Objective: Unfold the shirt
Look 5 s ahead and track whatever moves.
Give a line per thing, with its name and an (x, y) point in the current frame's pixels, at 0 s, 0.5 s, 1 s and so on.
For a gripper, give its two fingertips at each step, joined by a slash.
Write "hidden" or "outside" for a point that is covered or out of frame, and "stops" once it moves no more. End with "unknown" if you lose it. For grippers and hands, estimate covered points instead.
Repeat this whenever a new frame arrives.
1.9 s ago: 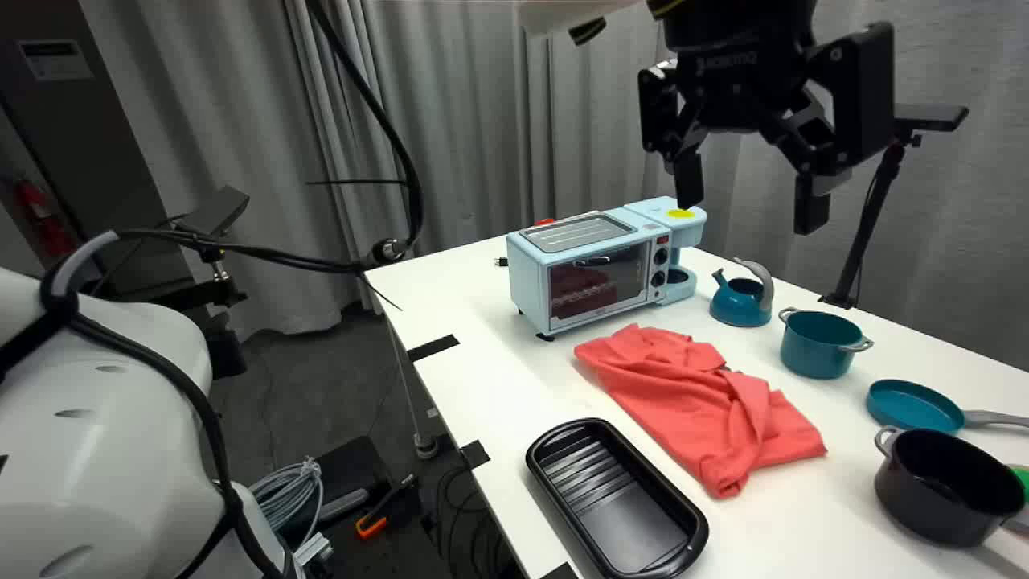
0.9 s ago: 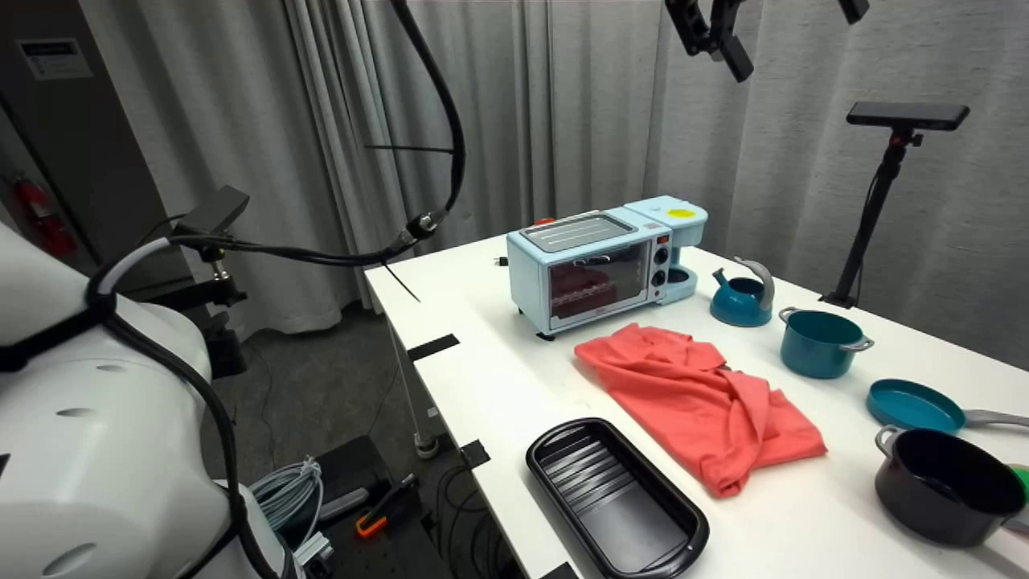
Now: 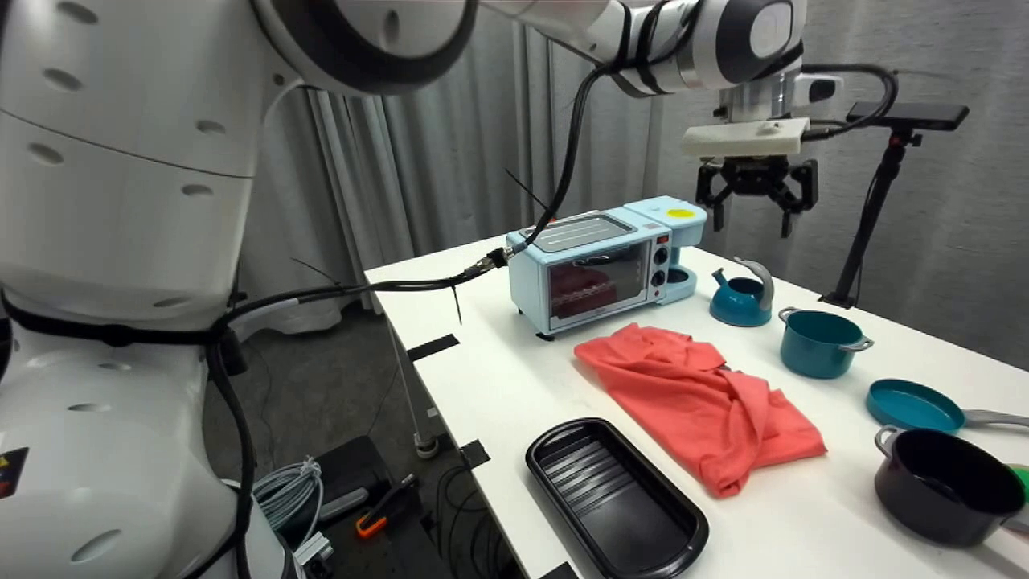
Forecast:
gripper: (787, 237)/(724, 231) (758, 294)/(703, 282) (756, 296)/(701, 284) (718, 327)/(670, 312) (684, 360)/(640, 343) (673, 372)/(644, 360) (664, 362)/(660, 360) (675, 341)/(672, 340) (675, 325)/(671, 324) (637, 326)/(634, 325) (569, 366)/(566, 365)

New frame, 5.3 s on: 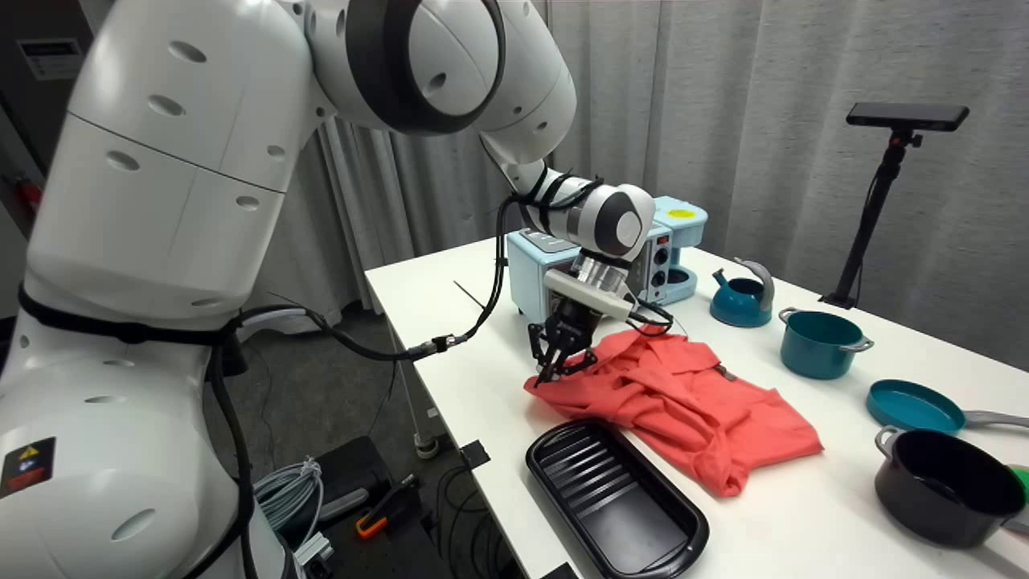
coral red shirt: (683, 407) (680, 408) (677, 408) (677, 409) (677, 409) (677, 409) (676, 409) (674, 410) (665, 419) (655, 429) (649, 435)
gripper: (544, 390)/(541, 388) (541, 409)/(522, 398) (625, 374)/(574, 359) (668, 368)/(614, 359) (664, 386)/(617, 378) (652, 388)/(633, 385) (647, 370)/(646, 369) (610, 385)/(609, 384) (601, 482)/(599, 482) (613, 516)/(611, 515) (648, 521)/(623, 515)

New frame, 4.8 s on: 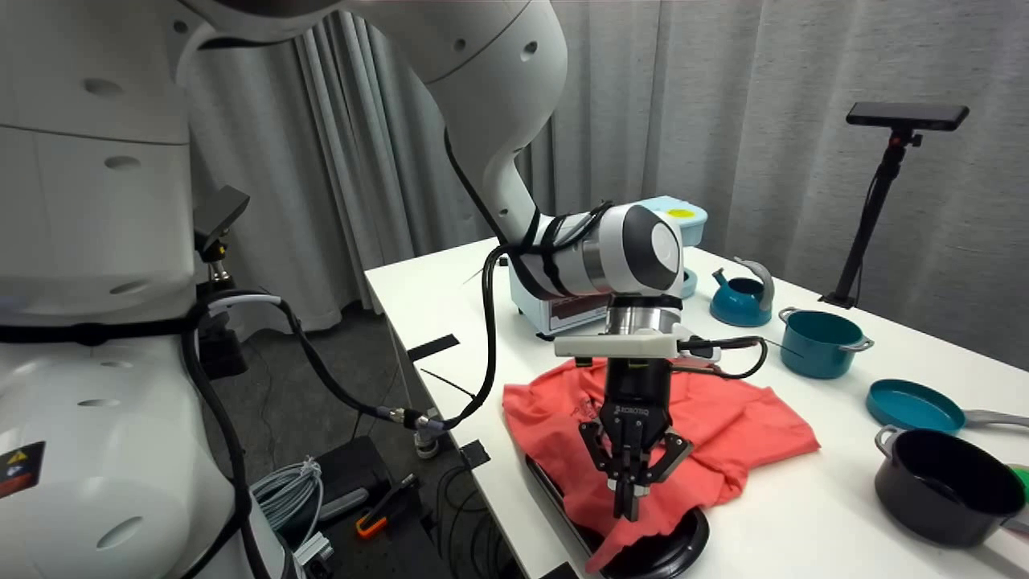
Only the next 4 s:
gripper: (631, 519)/(625, 517) (668, 513)/(617, 504) (688, 483)/(616, 478) (718, 435)/(649, 436) (742, 386)/(674, 388) (756, 377)/(688, 373) (751, 370)/(686, 354) (737, 353)/(674, 328) (726, 341)/(663, 313)

